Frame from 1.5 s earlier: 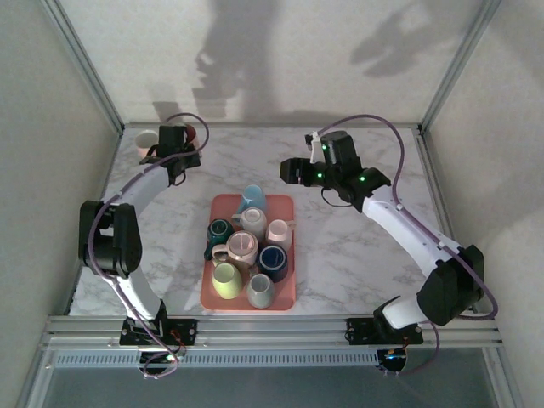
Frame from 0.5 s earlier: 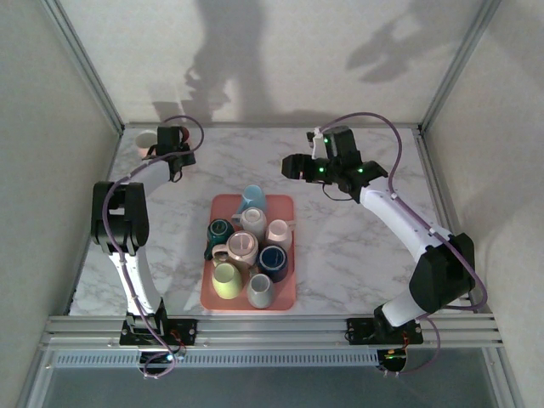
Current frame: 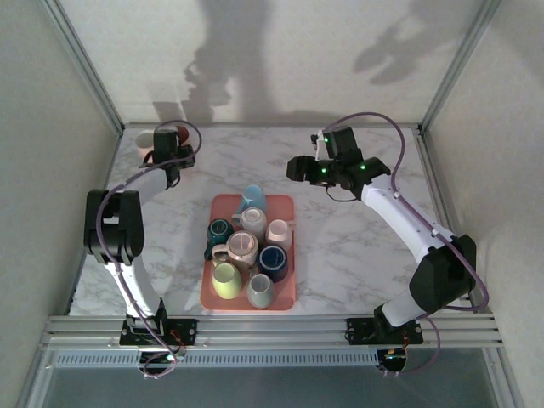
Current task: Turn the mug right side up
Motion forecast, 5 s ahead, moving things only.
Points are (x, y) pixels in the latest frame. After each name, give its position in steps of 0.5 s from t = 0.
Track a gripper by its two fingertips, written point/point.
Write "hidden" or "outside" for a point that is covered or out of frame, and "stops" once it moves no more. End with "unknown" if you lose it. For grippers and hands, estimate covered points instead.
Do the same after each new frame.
light blue mug: (252, 201) (252, 201) (251, 201) (250, 202) (242, 207) (228, 204) stops
robot's left gripper: (174, 155)/(187, 152) (170, 157)/(184, 153) (180, 172)/(194, 166) (181, 174)/(195, 169) (181, 175)/(195, 170) (178, 177)/(193, 173) (173, 177)/(187, 171) stops
robot's right gripper: (290, 171)/(307, 174) (264, 193)/(283, 195) (251, 189)/(270, 195) (243, 195)/(267, 203) (236, 196)/(259, 200) (215, 193)/(238, 188) (221, 192)/(238, 192) (218, 203)/(230, 205) (220, 209)/(231, 211) stops

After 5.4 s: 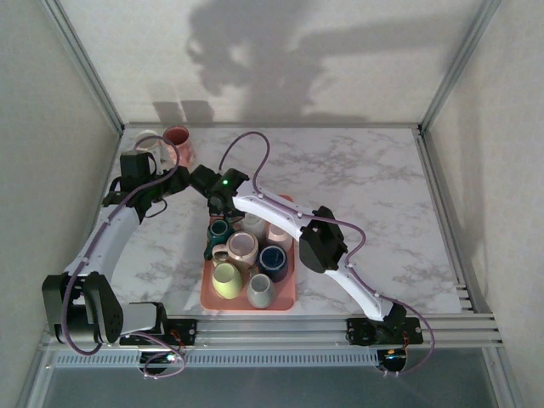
light blue mug: (225, 207) (227, 205) (233, 196) (231, 189) (240, 178) (246, 163) (246, 144) (245, 133) (241, 133) (237, 130) (237, 128)
robot's left gripper: (172, 179)/(186, 174) (173, 181)/(187, 176) (175, 182)/(188, 176) (177, 179)/(190, 173) (185, 175)/(195, 169) (201, 175)/(206, 166) (221, 166)/(223, 156) (226, 159)/(226, 149) (230, 157)/(230, 148) (230, 150)/(230, 147) (230, 149)/(230, 147)
robot's right gripper: (227, 208)/(230, 208) (227, 207)/(229, 207) (232, 198)/(235, 198) (230, 194)/(233, 195) (239, 188)/(241, 189) (255, 168)/(257, 169) (253, 148)/(253, 149) (250, 145)/(250, 146) (244, 147)/(245, 148) stops

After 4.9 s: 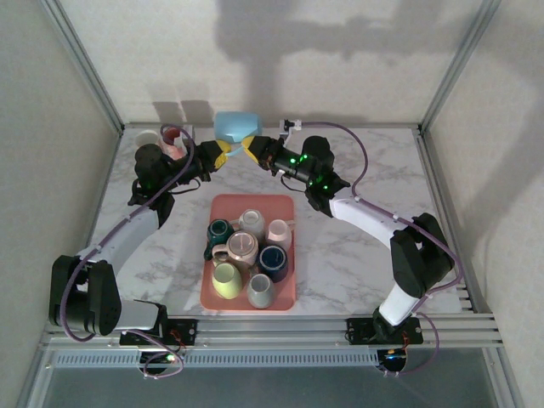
light blue mug: (237, 128) (238, 127) (236, 126) (225, 131) (216, 137) (210, 145) stops
robot's left gripper: (230, 149)/(230, 148) (231, 147)/(231, 146) (227, 145)/(227, 144) (218, 148)/(219, 148) (210, 152)/(212, 152) (207, 159)/(208, 159) (207, 156)/(208, 156) (207, 156)/(209, 156) (202, 153)/(214, 152) (195, 151)/(209, 149) (201, 192)/(214, 191)
robot's right gripper: (243, 144)/(243, 145) (243, 141)/(245, 146) (252, 147)/(256, 153) (272, 159)/(282, 163) (282, 172)/(295, 175) (283, 171)/(297, 175) (283, 168)/(296, 173) (283, 167)/(296, 172) (284, 167)/(298, 173) (295, 182)/(311, 186) (286, 228)/(303, 231)

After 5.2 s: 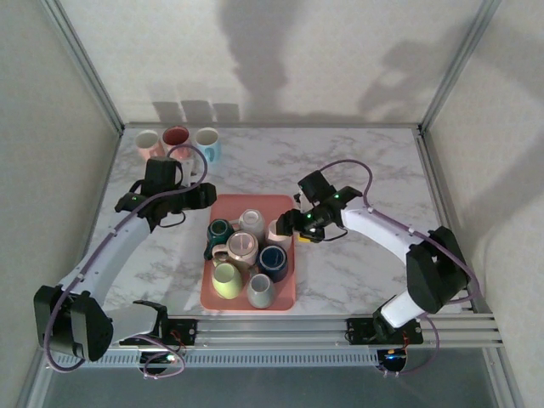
plain pale pink mug: (280, 234) (276, 229) (270, 221) (272, 219) (272, 219) (271, 219) (270, 219) (269, 221) (269, 220) (272, 213) (277, 188)
white mug: (252, 224) (247, 223) (241, 216) stops
robot's left gripper: (201, 193)/(214, 192) (201, 195)/(214, 193) (202, 195)/(215, 194) (205, 189)/(217, 188) (210, 191)/(222, 193) (210, 192)/(222, 196) (210, 193)/(222, 196) (210, 195)/(222, 198) (211, 195)/(222, 198) (210, 193)/(221, 195) (214, 180)/(224, 181)
robot's right gripper: (279, 234)/(298, 239) (274, 226)/(291, 234) (267, 213)/(284, 222) (296, 203)/(313, 199) (291, 214)/(294, 196) (283, 218)/(280, 203) (283, 218)/(281, 209) (283, 220)/(281, 213) (282, 218)/(282, 215) (287, 212)/(287, 209) (292, 194)/(293, 192)

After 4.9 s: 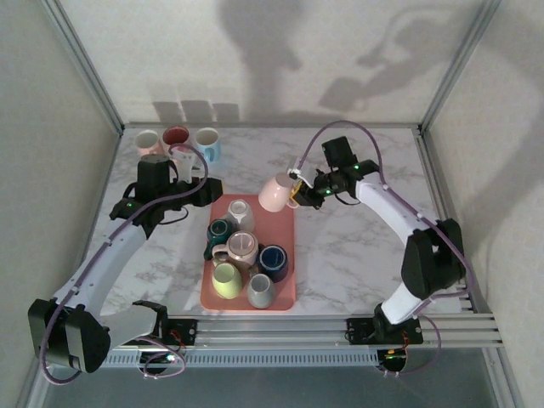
plain pale pink mug: (277, 193) (276, 168) (280, 143) (285, 118) (288, 105) stops
robot's left gripper: (212, 183)/(223, 184) (220, 170)/(228, 170) (242, 170)/(248, 172) (254, 151)/(257, 154) (264, 136)/(265, 139) (271, 130)/(274, 134) (278, 124)/(279, 129) (283, 121)/(283, 123) (283, 122)/(283, 123) (284, 122)/(284, 124) (279, 123)/(281, 124)
robot's right gripper: (292, 198)/(293, 195) (290, 178)/(292, 176) (290, 161)/(292, 159) (293, 136)/(294, 134) (293, 126)/(294, 125) (294, 122)/(294, 121) (294, 121)/(295, 120) (292, 123)/(292, 122) (291, 122)/(291, 121) (292, 123)/(292, 121) (301, 137)/(307, 134)

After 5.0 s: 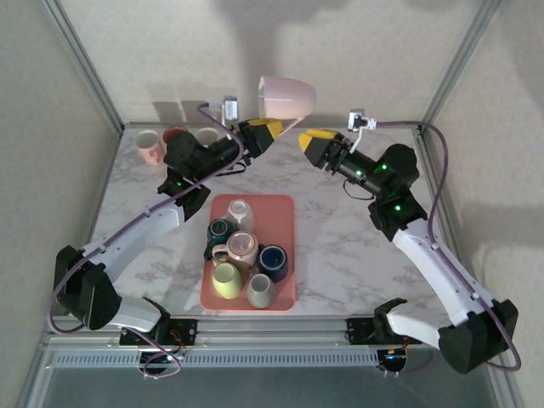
plain pale pink mug: (287, 100) (276, 116) (256, 125) (254, 136) (243, 140) (239, 141) stops
robot's left gripper: (280, 123)/(281, 124) (271, 135)/(274, 136) (250, 143)/(255, 143) (252, 151)/(256, 152) (243, 153)/(246, 154) (239, 155)/(243, 155) (238, 153)/(242, 153) (230, 150)/(242, 151) (225, 147)/(240, 147) (214, 174)/(230, 174) (214, 211)/(229, 211)
robot's right gripper: (301, 137)/(307, 133) (317, 166)/(332, 163) (312, 176)/(326, 174) (302, 177)/(315, 175) (296, 176)/(308, 176) (292, 173)/(304, 173) (290, 173)/(302, 172) (289, 172)/(301, 172) (291, 172)/(303, 172) (300, 186)/(313, 185) (295, 198)/(307, 197)

